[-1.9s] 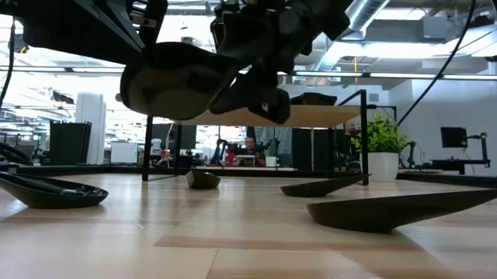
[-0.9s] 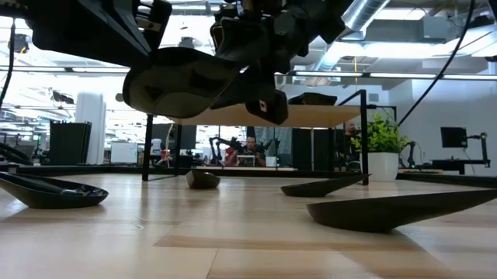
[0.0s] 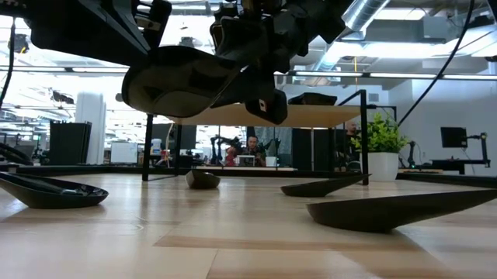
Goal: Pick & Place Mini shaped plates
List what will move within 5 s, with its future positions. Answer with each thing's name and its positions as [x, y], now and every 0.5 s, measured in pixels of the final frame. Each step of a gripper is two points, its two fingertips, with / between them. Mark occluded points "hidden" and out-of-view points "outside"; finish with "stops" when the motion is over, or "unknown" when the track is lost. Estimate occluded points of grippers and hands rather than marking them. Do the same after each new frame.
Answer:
black mini oval dish: [182, 81] [180, 81] [180, 79] [180, 79] [180, 80] [178, 87] [177, 113] [181, 155] [185, 188] stops
robot's left gripper: [148, 62]/[147, 62] [148, 62]/[147, 62] [152, 59]/[147, 59] [162, 61]/[141, 59] [164, 59]/[141, 56] [162, 59]/[137, 54] [165, 59]/[133, 54] [155, 53]/[109, 44] [144, 48]/[92, 36] stops
robot's right gripper: [199, 88]/[205, 106] [200, 92]/[204, 102] [200, 92]/[204, 102] [200, 92]/[204, 102] [200, 92]/[204, 102] [202, 90]/[205, 100] [203, 88]/[206, 99] [219, 110]/[222, 120] [215, 146]/[226, 162] [214, 147]/[224, 162] [215, 164]/[225, 176]

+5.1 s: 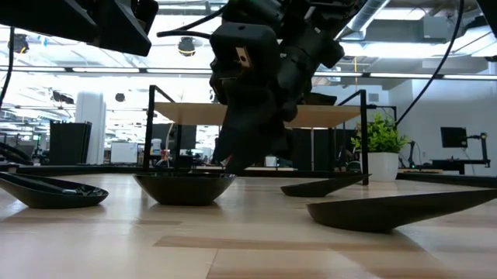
robot's left gripper: [144, 48]/[93, 36] [144, 48]/[93, 36] [143, 74]/[105, 56] [95, 68]/[68, 46] [97, 71]/[79, 53] [76, 79]/[48, 60] [88, 86]/[68, 66] [106, 85]/[97, 66] [63, 79]/[26, 58] [61, 85]/[23, 65] [61, 85]/[23, 65]

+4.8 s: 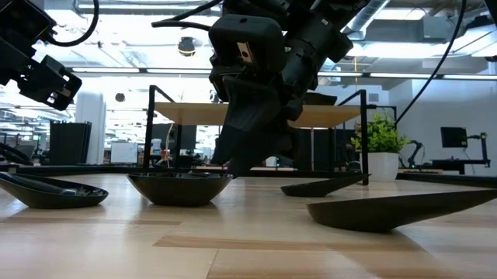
black mini oval dish: [180, 189] [180, 189] [195, 191] [200, 192] [200, 192] [199, 193] [205, 192] [179, 95] [167, 18] [193, 15] [215, 34]
robot's left gripper: [61, 85]/[23, 65] [61, 85]/[23, 65] [61, 84]/[24, 65] [62, 82]/[25, 62] [63, 80]/[26, 59] [63, 78]/[26, 57] [64, 77]/[26, 55] [64, 75]/[27, 54] [64, 75]/[27, 53] [65, 72]/[27, 50] [65, 70]/[28, 47]
robot's right gripper: [216, 166]/[226, 178] [218, 170]/[229, 180] [205, 176]/[216, 188] [205, 172]/[216, 185] [207, 175]/[214, 183] [213, 180]/[216, 184] [217, 182]/[217, 182] [198, 125]/[199, 125] [181, 40]/[181, 41] [203, 24]/[203, 24] [240, 41]/[240, 42]

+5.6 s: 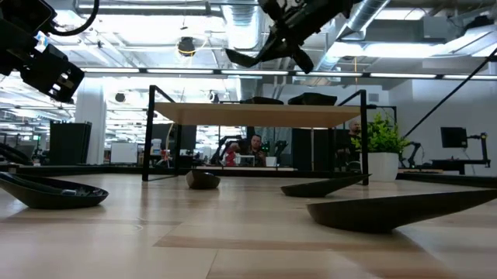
black mini oval dish: [242, 58] [252, 74] [261, 85] [260, 83] [261, 84] [262, 85] [264, 87] [265, 92] [265, 96] [264, 101] [264, 101]
robot's right gripper: [255, 60]/[255, 60] [266, 74]/[266, 74] [277, 82]/[277, 82] [275, 79]/[276, 80] [281, 82]/[282, 82] [282, 83]/[283, 83] [281, 82]/[281, 83] [276, 87]/[277, 88] [274, 86]/[279, 89] [275, 83]/[279, 86] [274, 57]/[279, 60]

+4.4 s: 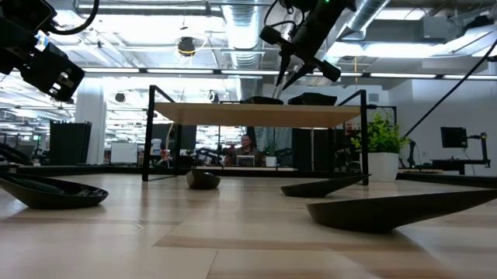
robot's left gripper: [66, 65]/[29, 41] [66, 65]/[29, 41] [66, 64]/[29, 39] [67, 62]/[29, 37] [67, 61]/[30, 36] [67, 59]/[30, 34] [72, 30]/outside outside [143, 16]/outside [156, 32]/[143, 8] [156, 33]/[143, 8]
robot's right gripper: [275, 84]/[280, 87] [273, 62]/[278, 65] [307, 28]/[311, 30] outside outside outside [442, 54]/[432, 64] [389, 30]/[387, 37] [386, 108]/[384, 108] [316, 71]/[314, 75] [306, 162]/[305, 161]

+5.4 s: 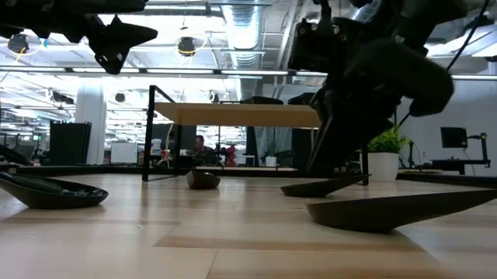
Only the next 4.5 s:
robot's left gripper: [156, 33]/[143, 8] [156, 32]/[143, 7] [156, 32]/[143, 7] [156, 32]/[143, 7] [156, 32]/[143, 7] [156, 33]/[143, 7] [156, 33]/[143, 7] [156, 32]/[144, 7] [156, 32]/[144, 7] [155, 25]/outside
robot's right gripper: [309, 174]/[307, 172] [308, 176]/[305, 174] [305, 178]/[303, 177] [295, 156]/[293, 155] [298, 169]/[296, 168] [315, 159]/[312, 158] [342, 73]/[338, 76] [362, 117]/[357, 117] [379, 155]/[376, 153] [346, 95]/[345, 96]

